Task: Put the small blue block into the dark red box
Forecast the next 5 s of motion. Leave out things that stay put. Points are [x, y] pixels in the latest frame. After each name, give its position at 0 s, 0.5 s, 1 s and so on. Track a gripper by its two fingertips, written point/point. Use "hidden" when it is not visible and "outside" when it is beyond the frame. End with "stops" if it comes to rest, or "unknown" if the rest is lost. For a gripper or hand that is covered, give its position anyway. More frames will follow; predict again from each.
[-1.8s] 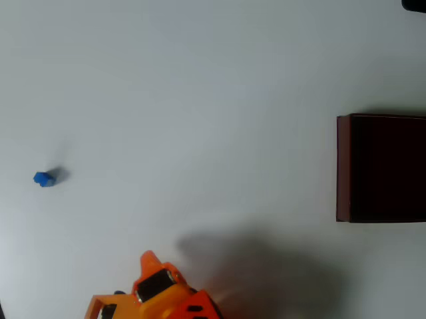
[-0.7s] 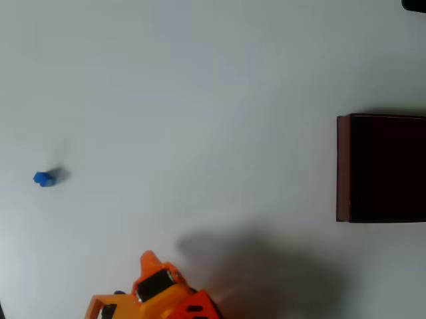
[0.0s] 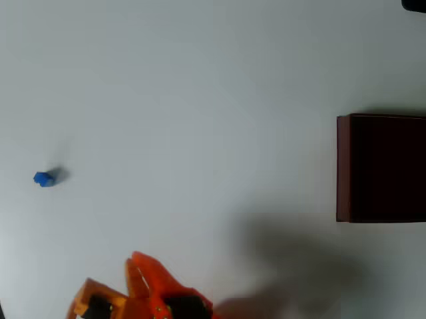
gripper: [131, 260]/[133, 256] [55, 248]/[77, 228] [12, 230]/[42, 201] outside/[7, 173] [1, 198]/[25, 168] [8, 186]/[29, 158] [17, 184]/[38, 158] [23, 183]/[46, 159] [26, 183]/[48, 159] [23, 181]/[25, 179] [23, 181]/[23, 181]

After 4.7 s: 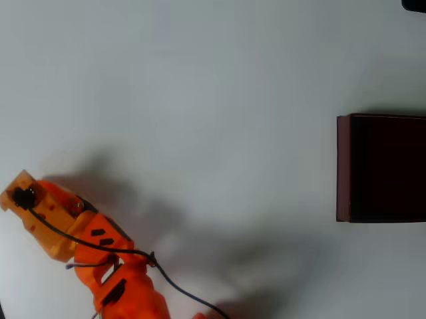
small blue block: hidden hidden [54, 205] [54, 205] [54, 205] hidden hidden [114, 218] [167, 237] [207, 219] [267, 185]
gripper: [24, 181]/[24, 181] [29, 182]/[41, 170] [28, 202]/[49, 181] [22, 198]/[42, 177] [37, 203]/[57, 183] [40, 205]/[43, 202] [50, 201]/[53, 198] [82, 195]/[87, 192] [174, 225]/[178, 222] [207, 208]/[211, 204] [273, 182]/[278, 178]

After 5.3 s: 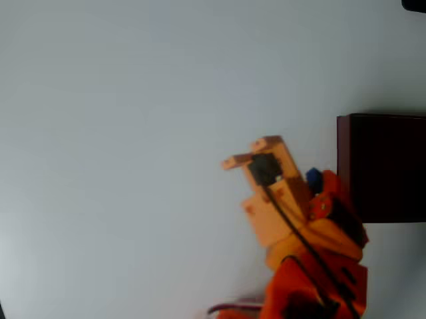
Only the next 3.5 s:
small blue block: [315, 181] [359, 161] hidden [377, 173] stops
gripper: [318, 183]/[323, 180] [363, 168]/[368, 166] [374, 181]/[392, 171] [342, 191]/[358, 178] [220, 222]/[220, 222] [170, 252]/[170, 252] [160, 259]/[160, 259] [160, 260]/[160, 260]

